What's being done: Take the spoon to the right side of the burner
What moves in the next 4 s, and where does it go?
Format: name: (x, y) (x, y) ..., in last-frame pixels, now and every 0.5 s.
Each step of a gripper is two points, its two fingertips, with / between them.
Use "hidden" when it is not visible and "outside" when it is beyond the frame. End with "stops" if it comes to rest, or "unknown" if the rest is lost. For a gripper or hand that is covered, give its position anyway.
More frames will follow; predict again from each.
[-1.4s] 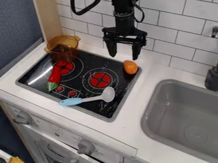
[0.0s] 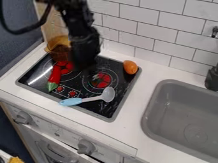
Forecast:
gray spoon with blue handle: (90, 98) (90, 98) (90, 98) (95, 100) (100, 101) (99, 81) (95, 59) (103, 65) (112, 72)
black robot gripper: (83, 65)/(87, 77) (77, 85)/(78, 100) (74, 95)/(74, 108) (78, 100)/(79, 111) (83, 105)/(85, 113) (85, 88)/(91, 95) (87, 70)/(97, 71) (101, 77)/(111, 76) (115, 84)/(124, 81)

